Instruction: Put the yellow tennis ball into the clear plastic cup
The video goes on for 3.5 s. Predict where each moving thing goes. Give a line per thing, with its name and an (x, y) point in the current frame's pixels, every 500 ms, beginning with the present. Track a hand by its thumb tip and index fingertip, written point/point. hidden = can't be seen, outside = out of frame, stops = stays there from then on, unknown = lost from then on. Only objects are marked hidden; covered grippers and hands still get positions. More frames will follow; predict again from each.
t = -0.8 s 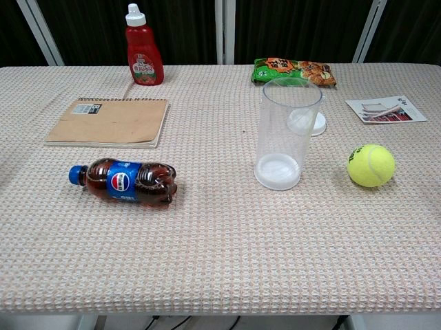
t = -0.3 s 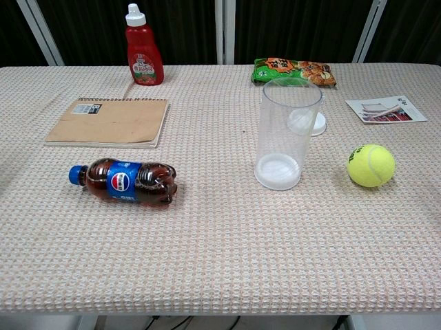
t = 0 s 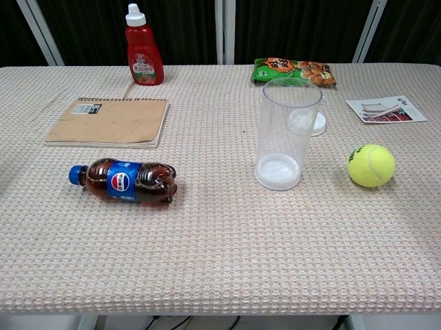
yellow tennis ball: (371, 166) (371, 166) (371, 166) (377, 113) (373, 44) (323, 56) (289, 122) (281, 160)
five-fingered robot hand: outside (416, 184)/(369, 107) (371, 190)/(331, 129) (371, 139)/(343, 89) (362, 74)/(343, 33) (315, 86)/(292, 45) (299, 94)/(263, 33) outside

